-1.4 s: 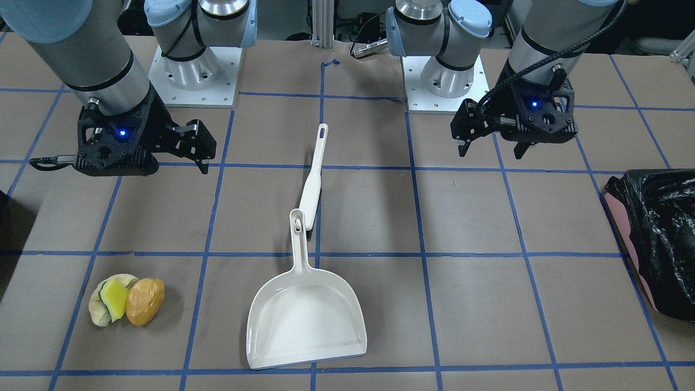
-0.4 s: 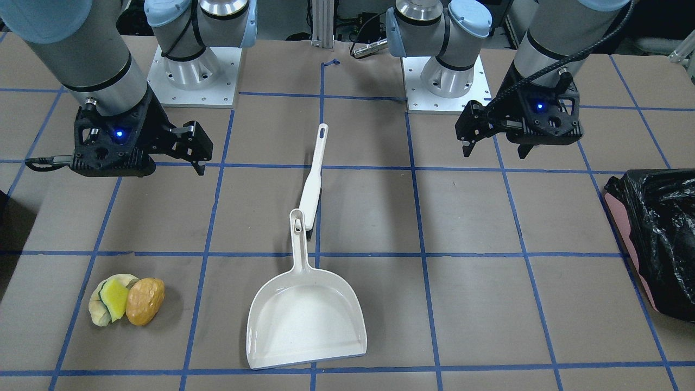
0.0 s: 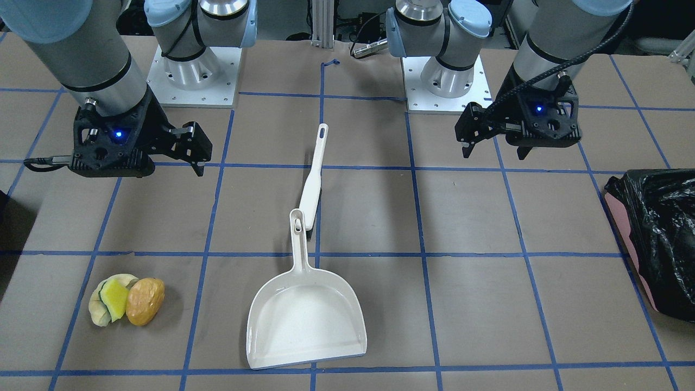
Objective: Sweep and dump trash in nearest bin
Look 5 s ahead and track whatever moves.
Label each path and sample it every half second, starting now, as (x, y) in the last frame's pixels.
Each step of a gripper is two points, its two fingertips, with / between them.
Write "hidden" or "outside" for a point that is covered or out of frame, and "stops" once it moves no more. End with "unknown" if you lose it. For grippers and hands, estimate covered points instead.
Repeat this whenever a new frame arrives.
white dustpan: (306, 310) (306, 310) (306, 310) (306, 310) (306, 310) (306, 310) (291, 315) (256, 326) (222, 337) (124, 321) (66, 296)
robot's left gripper: (517, 156)/(467, 155) (513, 156)/(463, 154) (494, 157)/(446, 155) (440, 147)/(396, 141) (391, 146)/(351, 140) (364, 143)/(327, 137) (346, 142)/(310, 134) (339, 141)/(305, 133) (337, 142)/(307, 135) (327, 143)/(316, 140) (326, 147)/(315, 145)
robot's right gripper: (200, 173)/(145, 174) (199, 177)/(143, 177) (254, 214)/(201, 216) (299, 236)/(254, 240) (314, 242)/(274, 247) (319, 238)/(284, 244) (310, 240)/(295, 243) (305, 242)/(290, 245) (231, 258)/(215, 261) (114, 243)/(95, 250) outside

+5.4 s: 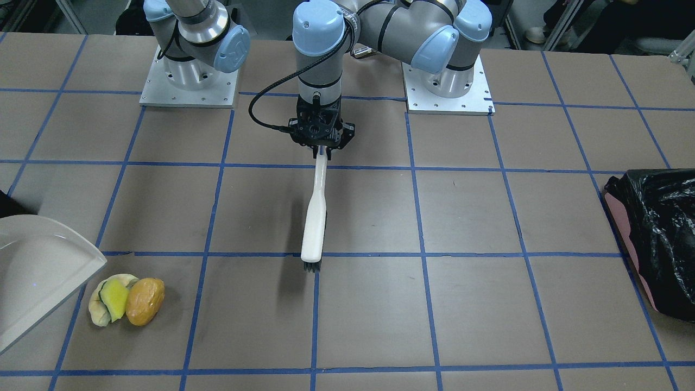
white dustpan: (24, 274) (29, 274) (34, 275) (39, 276) (42, 277) (44, 278) stops
white hand brush: (316, 210) (285, 246) (255, 283) (224, 320) (198, 320) (173, 314) (147, 299) (120, 282) (92, 265) (71, 249) (60, 233)
orange-brown potato: (144, 301) (144, 301) (144, 301) (144, 301) (144, 301) (141, 300) (128, 297) (102, 291) (75, 286) (59, 281) (61, 279)
yellow-green sponge: (114, 298) (114, 298) (114, 298) (114, 298) (114, 298) (112, 298) (105, 298) (80, 299) (54, 300) (38, 299) (38, 294)
pale curved pastry: (105, 300) (105, 300) (105, 300) (105, 300) (105, 300) (104, 300) (99, 301) (73, 302) (45, 303) (27, 303) (25, 301)
robot's left gripper: (328, 159)/(316, 158) (309, 187)/(296, 187) (276, 224)/(262, 225) (232, 247)/(218, 248) (203, 255)/(189, 256) (189, 250)/(175, 251) (162, 237)/(149, 237) (128, 220)/(114, 220) (102, 204)/(87, 203) (87, 184)/(71, 182) (79, 172)/(64, 170)

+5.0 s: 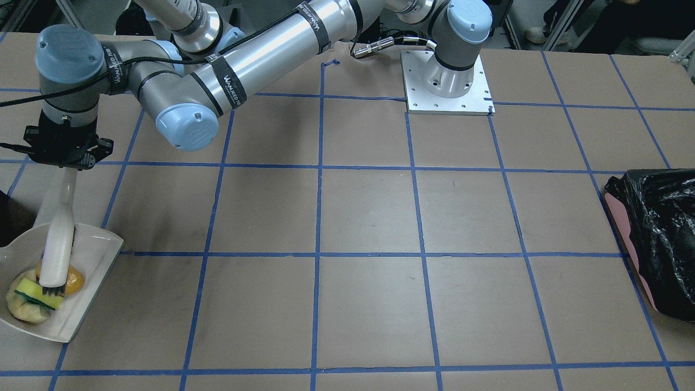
white dustpan: (48, 280) (47, 280) (45, 279) (40, 276) (35, 273) (23, 259) (0, 225) hidden hidden hidden hidden
white hand brush: (59, 232) (135, 270) (210, 303) (249, 264) (289, 225) (316, 196) (313, 191) stops
orange-brown potato: (61, 279) (59, 277) (57, 276) (49, 273) (41, 269) (27, 260) (0, 239) hidden hidden hidden hidden
yellow-green sponge: (38, 294) (37, 294) (35, 294) (27, 292) (19, 290) (13, 288) hidden hidden hidden hidden hidden
pale curved pastry: (25, 301) (24, 301) (22, 301) (15, 299) (7, 298) (2, 296) hidden hidden hidden hidden hidden
robot's left gripper: (79, 172)/(63, 170) (135, 209)/(119, 208) (223, 229)/(208, 228) (297, 196)/(285, 195) (325, 157)/(314, 157) (323, 142)/(312, 141) (322, 138)/(311, 137) (324, 139)/(314, 138) (327, 137)/(316, 137) (329, 137)/(312, 136) (327, 141)/(292, 138)

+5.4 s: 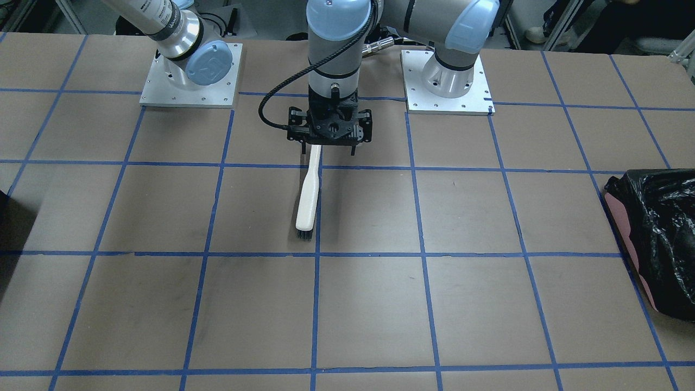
white dustpan: hidden hidden hidden (9, 301) (80, 306) (187, 313) (279, 318) (300, 312) (311, 310) stops
robot's left gripper: (351, 154)/(307, 153) (426, 186)/(378, 192) (476, 197)/(426, 200) (485, 176)/(434, 176) (489, 156)/(439, 154) stops
robot's right gripper: outside outside outside outside (25, 253)/(1, 265) (195, 247)/(176, 253) (285, 237)/(268, 239) (307, 238)/(292, 240) (312, 237)/(297, 239) stops

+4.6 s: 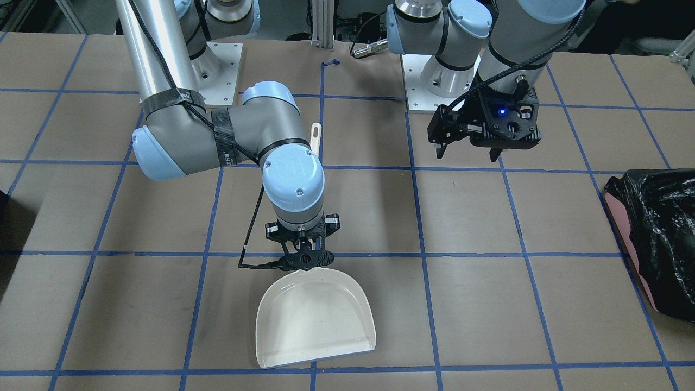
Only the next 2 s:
robot's right gripper: (313, 238)/(299, 240) (314, 241)/(299, 244) (324, 240)/(293, 244) (327, 231)/(282, 238) (266, 221)/(212, 227)

